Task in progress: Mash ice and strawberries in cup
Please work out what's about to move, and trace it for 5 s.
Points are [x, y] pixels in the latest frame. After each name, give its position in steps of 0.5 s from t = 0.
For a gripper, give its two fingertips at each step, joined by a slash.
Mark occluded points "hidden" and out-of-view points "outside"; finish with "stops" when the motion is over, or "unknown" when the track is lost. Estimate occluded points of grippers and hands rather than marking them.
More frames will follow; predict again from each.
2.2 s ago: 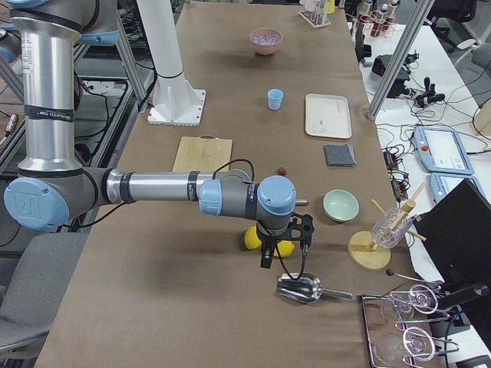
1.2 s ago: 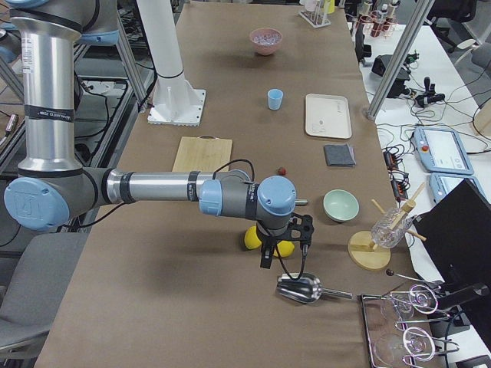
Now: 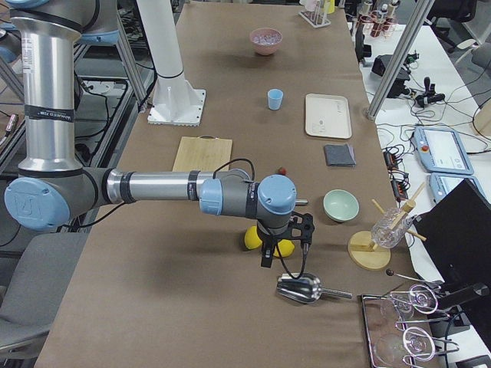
robot's left gripper: outside outside outside outside outside outside outside outside outside/[275, 5] [280, 17]/[274, 22] [276, 33]/[268, 37]

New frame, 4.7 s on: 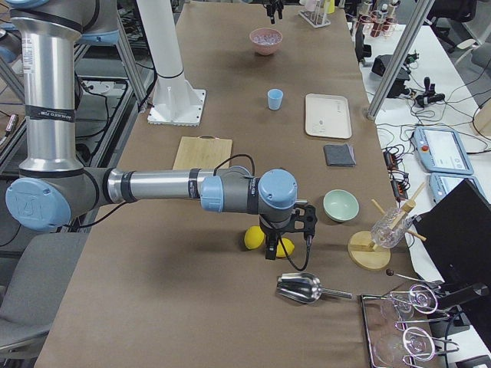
robot's left gripper: [279, 24]/[272, 28] [275, 37]/[266, 41] [273, 39]/[263, 43] [272, 41]/[262, 44] [272, 45]/[264, 47] [272, 45]/[263, 48] [271, 45]/[262, 47] [271, 45]/[262, 48] [270, 46]/[261, 49] stops

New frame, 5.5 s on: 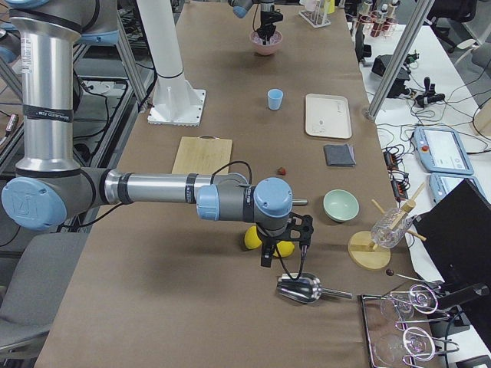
clear ice cube: [266, 43] [277, 41] [287, 39] [289, 52] [283, 79] [279, 90] [276, 91] [275, 92] hidden hidden hidden
robot's left gripper: [266, 48]/[263, 49] [270, 39]/[267, 40] [284, 36]/[282, 37] [291, 62]/[289, 63] [283, 90]/[281, 92] [281, 92]/[279, 94] [276, 93]/[274, 95] [277, 92]/[272, 95] [282, 68]/[275, 72] [282, 33]/[276, 37] [281, 19]/[276, 25]
robot's right gripper: [272, 232]/[268, 260] [273, 231]/[268, 258] [274, 230]/[269, 257] [274, 229]/[270, 257] [275, 228]/[270, 256] [276, 226]/[272, 254] [275, 225]/[271, 253] [274, 224]/[270, 252] [275, 223]/[271, 251] stops

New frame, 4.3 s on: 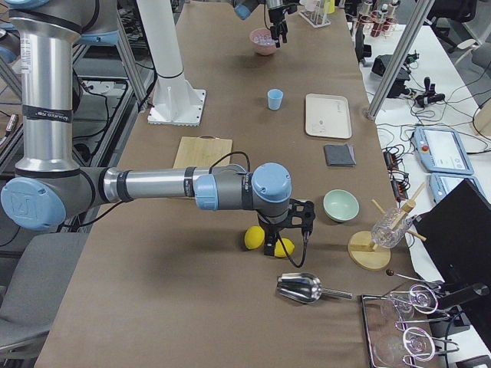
robot's left gripper: [284, 47]/[277, 51] [281, 23]/[276, 29] [280, 14]/[275, 22] [275, 23]/[270, 30] [271, 32]/[266, 39] [269, 36]/[263, 43] [268, 38]/[262, 45] [267, 39]/[262, 45] [266, 41]/[261, 48] stops

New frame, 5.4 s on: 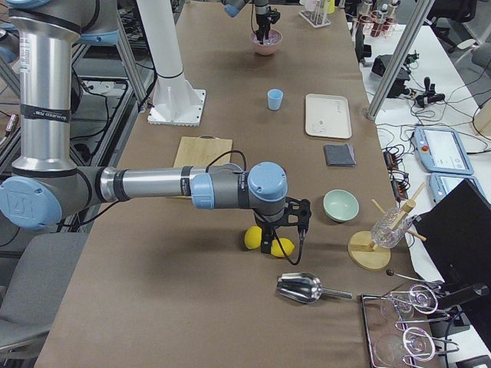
clear ice cube: [265, 41] [265, 41] [267, 38] [270, 34] [273, 30] [287, 24] [288, 42] [284, 66] [276, 84] [275, 88] [275, 90]
robot's left gripper: [266, 43]/[260, 49] [265, 45]/[260, 50] [263, 47]/[261, 50] [263, 46]/[261, 48] [270, 34]/[269, 36] [284, 27]/[284, 28] [289, 46]/[289, 46] [281, 70]/[281, 71] [274, 88]/[273, 89] [273, 92]/[273, 94] [272, 92]/[272, 94]

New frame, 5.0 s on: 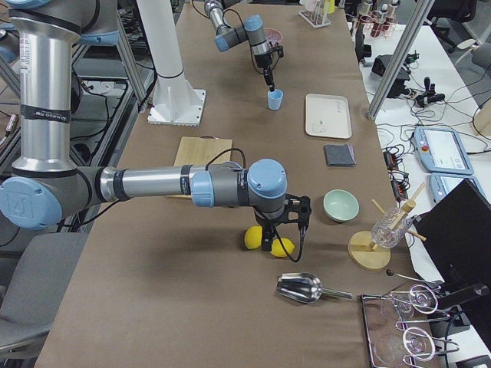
robot's left gripper: [272, 92]/[272, 94] [274, 82]/[274, 87] [278, 47]/[277, 53] [271, 25]/[271, 33] [265, 23]/[266, 32] [261, 32]/[261, 40] [258, 38]/[258, 45] [256, 41]/[256, 47] stops

